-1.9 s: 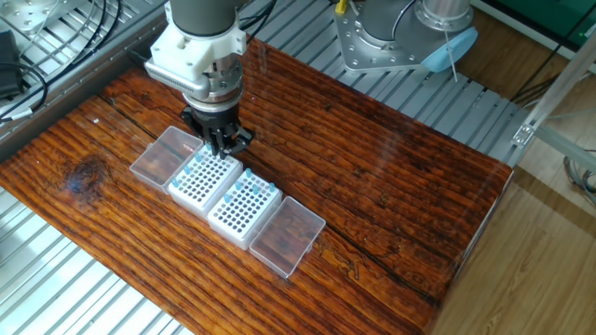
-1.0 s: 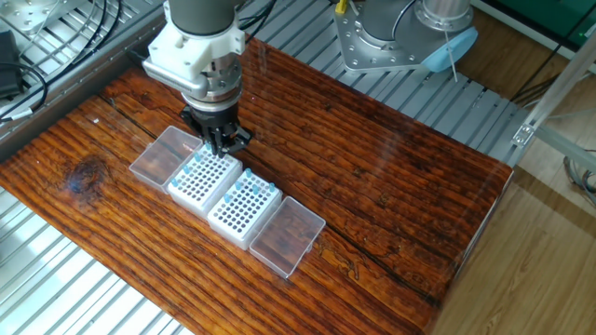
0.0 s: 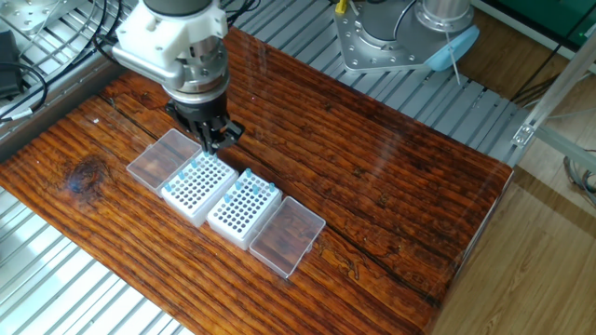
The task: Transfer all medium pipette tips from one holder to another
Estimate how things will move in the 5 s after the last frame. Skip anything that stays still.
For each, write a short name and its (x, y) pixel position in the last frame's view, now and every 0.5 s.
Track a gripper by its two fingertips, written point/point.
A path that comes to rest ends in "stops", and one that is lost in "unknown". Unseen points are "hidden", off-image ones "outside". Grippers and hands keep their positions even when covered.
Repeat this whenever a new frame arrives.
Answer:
blue pipette tip: (209, 153) (213, 157) (226, 170) (242, 184) (255, 192) (257, 194) stops
gripper: (216, 151)/(209, 148) (217, 149)/(210, 146) (230, 166)/(224, 162) (251, 186)/(249, 185) (260, 189)/(259, 189) (261, 187)/(260, 187) (261, 188)/(260, 187) (261, 188)/(261, 188) (265, 193)/(258, 189) (264, 194)/(255, 189) (262, 193)/(253, 188)

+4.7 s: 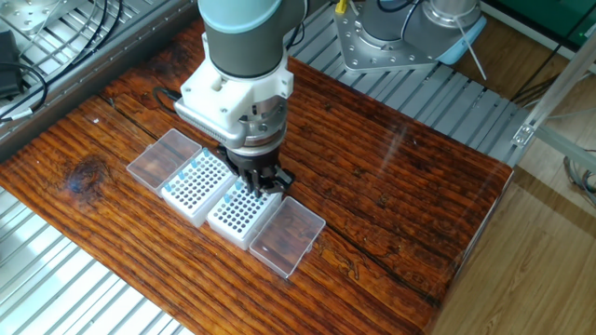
gripper: (263, 194)/(254, 188) (263, 194)/(253, 188) (264, 196)/(253, 190) (250, 193)/(239, 188) (214, 177)/(204, 172) (198, 160)/(183, 153) (204, 154)/(188, 147) (214, 153)/(199, 146) stops

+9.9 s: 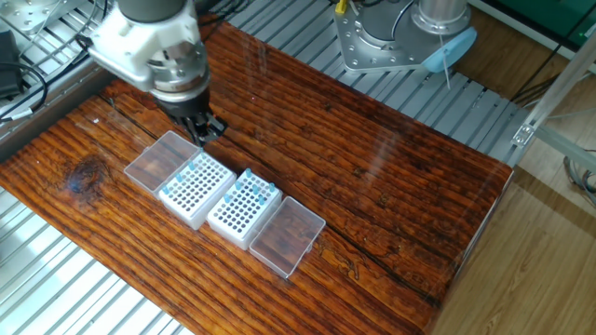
blue pipette tip: (200, 147) (210, 156) (223, 171) (232, 191) (237, 195) (240, 195) stops
gripper: (205, 144)/(199, 141) (212, 146)/(207, 144) (228, 163)/(224, 160) (234, 183)/(231, 181) (238, 188)/(235, 186) (243, 189)/(240, 187) (243, 187)/(241, 185) (246, 189)/(243, 187) (245, 191)/(242, 189) (246, 193)/(240, 190) (248, 196)/(239, 190)

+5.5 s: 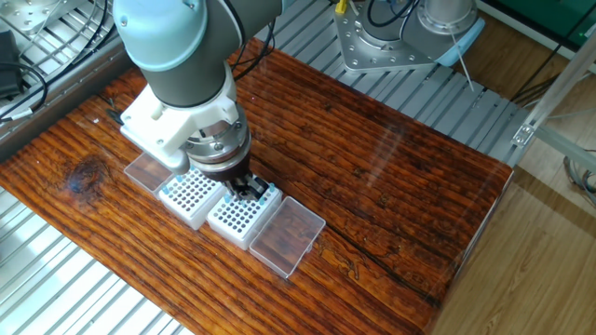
gripper: (246, 196)/(237, 190) (245, 196)/(236, 190) (246, 198)/(236, 191) (244, 198)/(234, 191) (225, 192)/(214, 186) (194, 180)/(178, 171) (189, 162)/(172, 154) (199, 158)/(182, 150) (201, 161)/(185, 153) (200, 166)/(186, 158) (199, 168)/(186, 161)

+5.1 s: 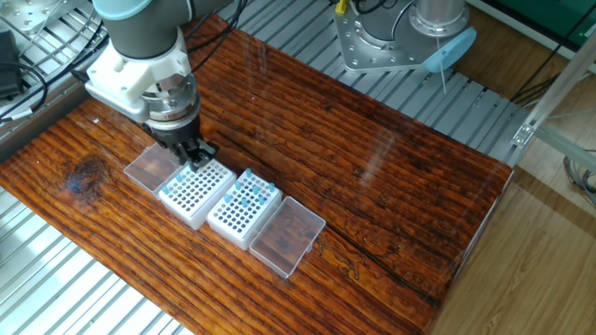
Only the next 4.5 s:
blue pipette tip: (192, 167) (191, 167) (190, 167) (189, 166) (187, 165) (188, 170) (192, 193) (199, 202) (206, 210) (209, 211)
gripper: (199, 169)/(186, 162) (196, 169)/(187, 164) (195, 168)/(188, 164) (195, 166)/(188, 163) (193, 163)/(187, 159) (193, 162)/(187, 158) (197, 188)/(191, 184) (205, 210)/(200, 206) (211, 208)/(207, 205) (213, 204)/(209, 201)

